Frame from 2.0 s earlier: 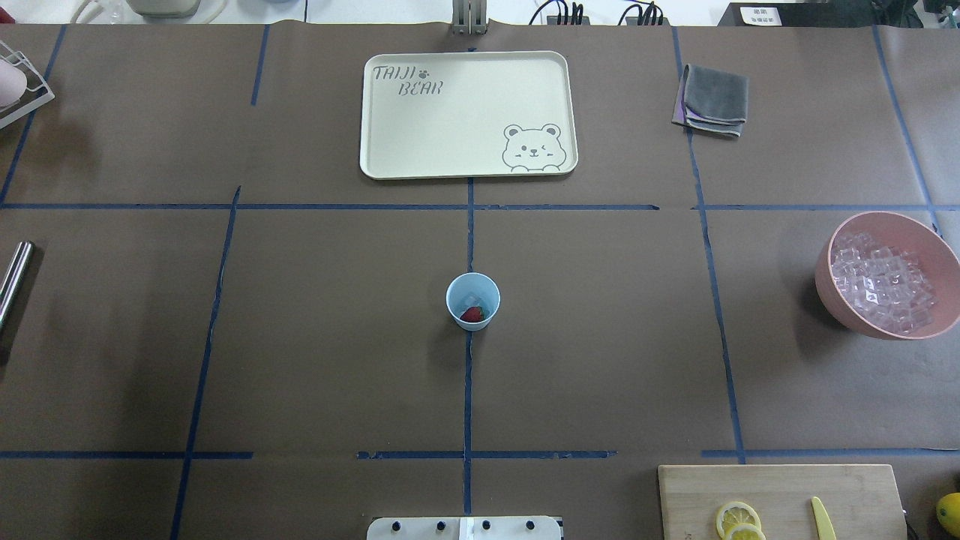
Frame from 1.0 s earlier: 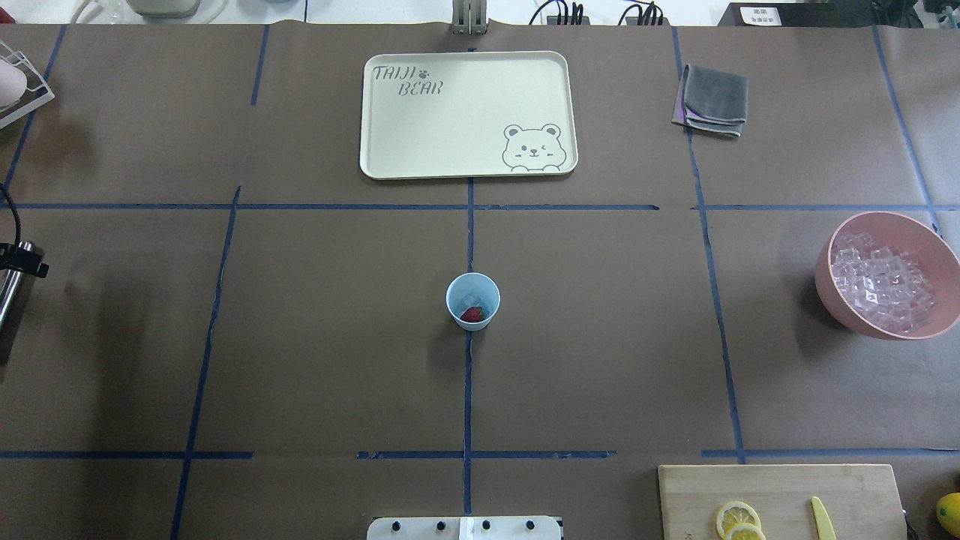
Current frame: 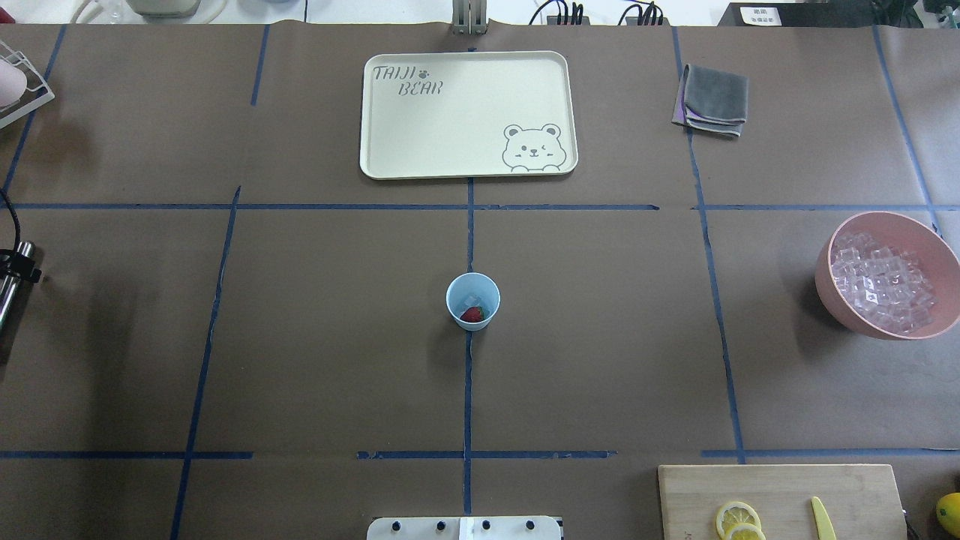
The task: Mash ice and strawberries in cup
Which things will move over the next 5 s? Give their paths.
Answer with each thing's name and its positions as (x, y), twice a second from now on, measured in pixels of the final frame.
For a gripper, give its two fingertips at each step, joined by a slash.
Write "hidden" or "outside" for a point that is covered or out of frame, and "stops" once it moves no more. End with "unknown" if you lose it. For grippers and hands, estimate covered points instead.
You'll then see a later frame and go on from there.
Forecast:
steel muddler with black tip: (9, 293) (18, 283) (37, 233) (138, 146) (285, 146) (401, 185) (456, 237) (475, 277) (478, 288) (481, 292) (487, 276)
robot's left gripper: (4, 273)/(37, 277) (22, 267)/(37, 269) (59, 195)/(71, 204) (163, 108)/(173, 122) (306, 115)/(311, 134) (427, 157)/(432, 181) (474, 232)/(479, 255) (485, 258)/(490, 280) (485, 266)/(491, 288) (488, 275)/(494, 296) (497, 252)/(504, 273)

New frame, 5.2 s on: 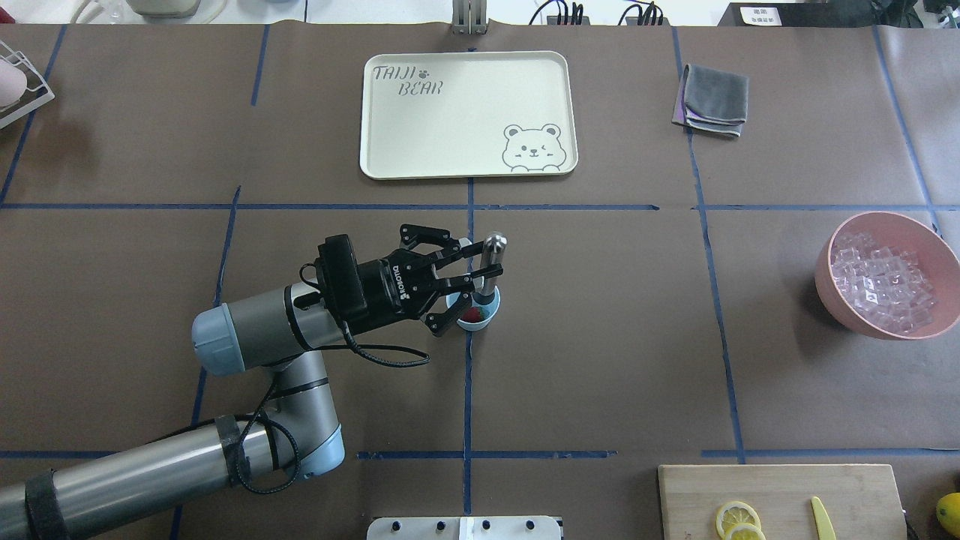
steel muddler with black tip: (489, 270) (501, 194) (464, 145) (346, 130) (182, 134) (22, 159) hidden hidden (0, 285) (2, 292) (3, 297)
robot's left gripper: (501, 233)/(509, 255) (521, 158)/(532, 180) (484, 111)/(497, 132) (372, 95)/(385, 113) (211, 99)/(225, 113) (27, 137)/(47, 146) outside outside outside/(11, 275) outside/(25, 283) outside

